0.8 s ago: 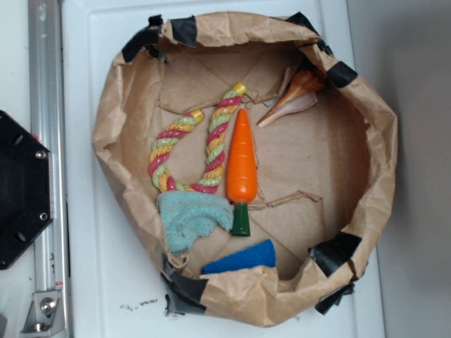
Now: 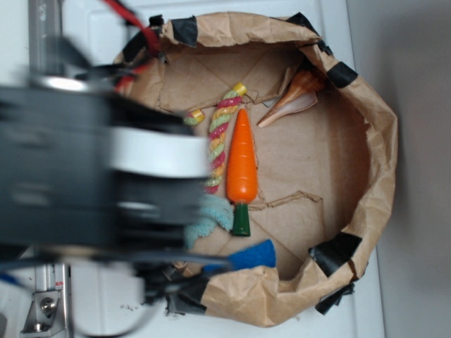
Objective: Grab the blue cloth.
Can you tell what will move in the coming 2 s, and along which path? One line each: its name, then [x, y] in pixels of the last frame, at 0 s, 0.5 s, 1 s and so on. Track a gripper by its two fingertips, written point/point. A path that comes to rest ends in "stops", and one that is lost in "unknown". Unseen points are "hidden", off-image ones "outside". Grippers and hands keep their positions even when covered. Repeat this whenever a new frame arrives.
black robot gripper: [63, 144]/[63, 208] [176, 143]/[196, 194] [169, 185]/[191, 227] [165, 185]/[179, 216] [160, 185]/[167, 205]

